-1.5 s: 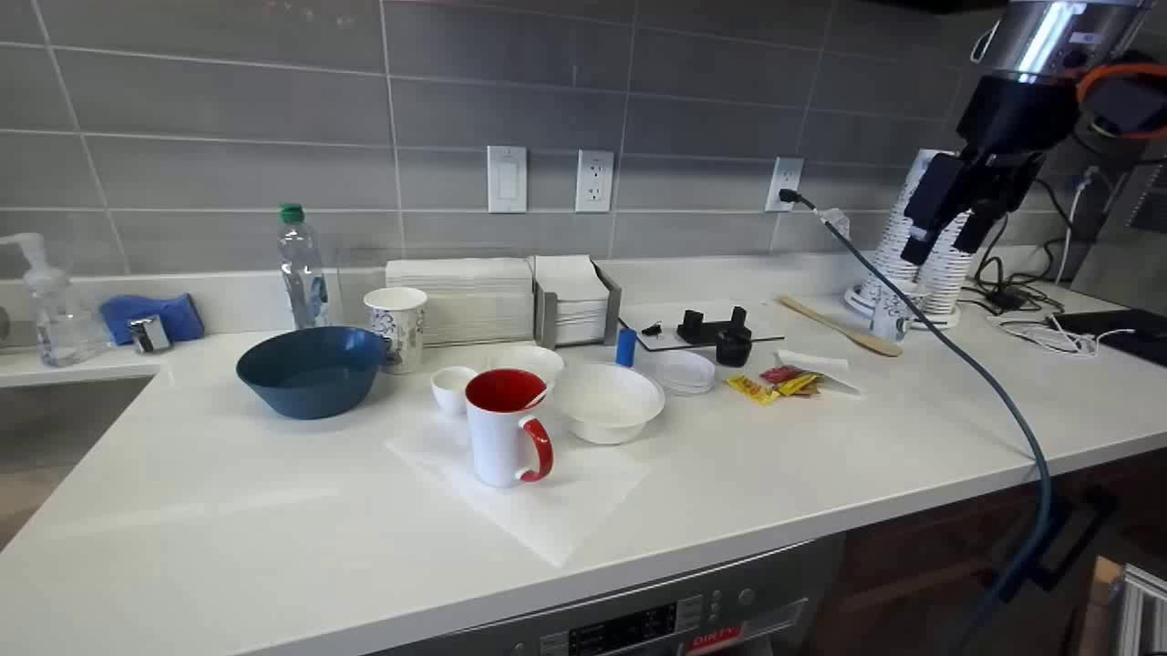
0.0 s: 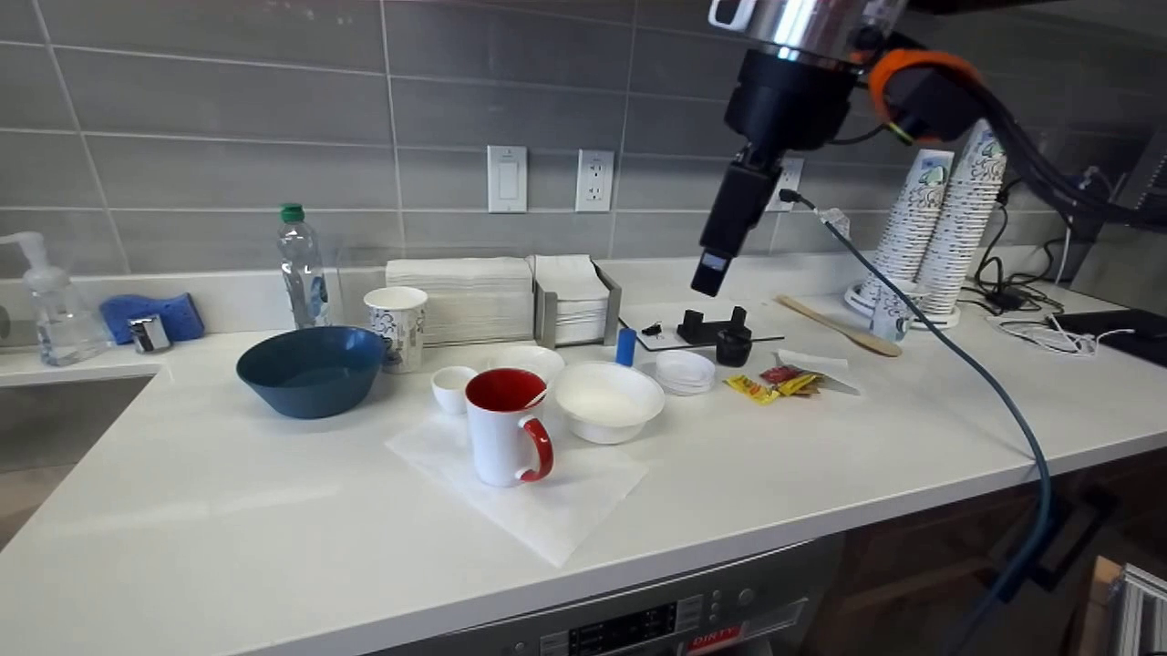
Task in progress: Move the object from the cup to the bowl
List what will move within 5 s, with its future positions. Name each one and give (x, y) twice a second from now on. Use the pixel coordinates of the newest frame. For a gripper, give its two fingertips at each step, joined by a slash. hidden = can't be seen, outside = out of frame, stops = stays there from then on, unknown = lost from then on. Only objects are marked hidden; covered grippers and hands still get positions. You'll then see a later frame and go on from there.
gripper: (728, 253)/(706, 288) (653, 298)/(629, 332) (649, 295)/(625, 329) (625, 318)/(595, 355) (570, 327)/(529, 362) (556, 352)/(520, 379) (550, 371)/(531, 386) (551, 379)/(533, 394) (552, 386)/(539, 397) (548, 389)/(542, 394) (544, 382)/(538, 386)

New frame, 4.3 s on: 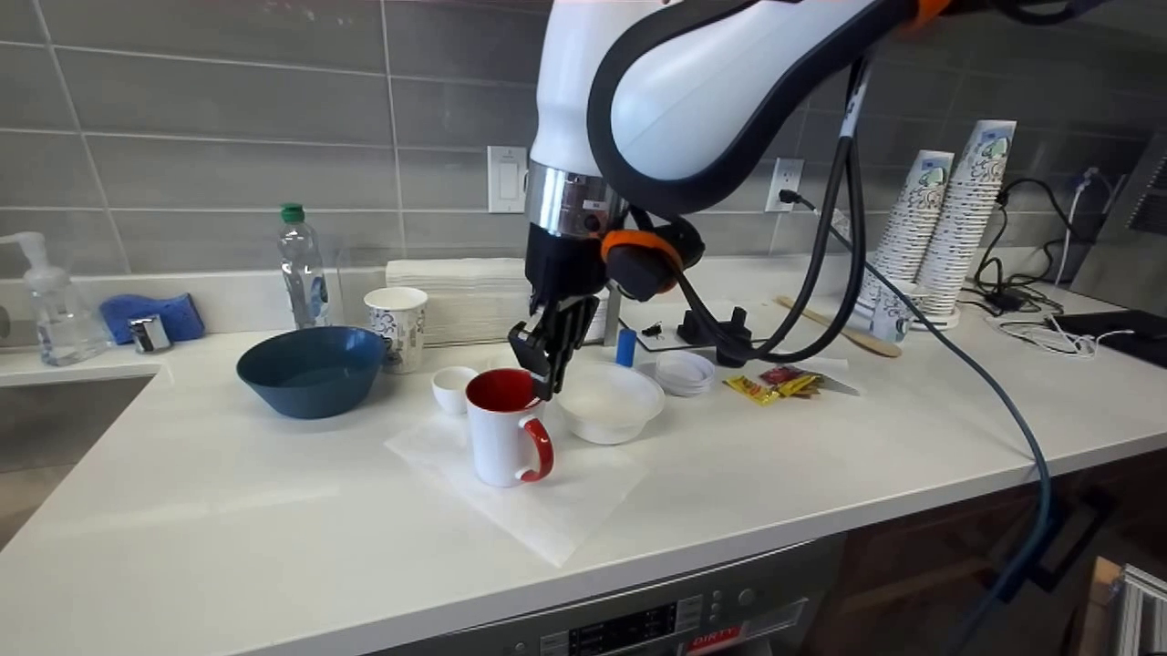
white plastic spoon: (512, 425) (508, 417) (504, 396) (522, 350) (573, 320) (621, 335) (625, 375) (617, 399) (619, 410) stops
gripper: (550, 388)/(541, 396) (546, 386)/(541, 391) (539, 366)/(534, 371) (551, 308)/(545, 312) (625, 266)/(619, 269) (670, 309)/(664, 311) (661, 351)/(655, 354) (650, 378)/(645, 381) (651, 366)/(627, 381) (698, 297)/(649, 314) (805, 221)/(752, 227)

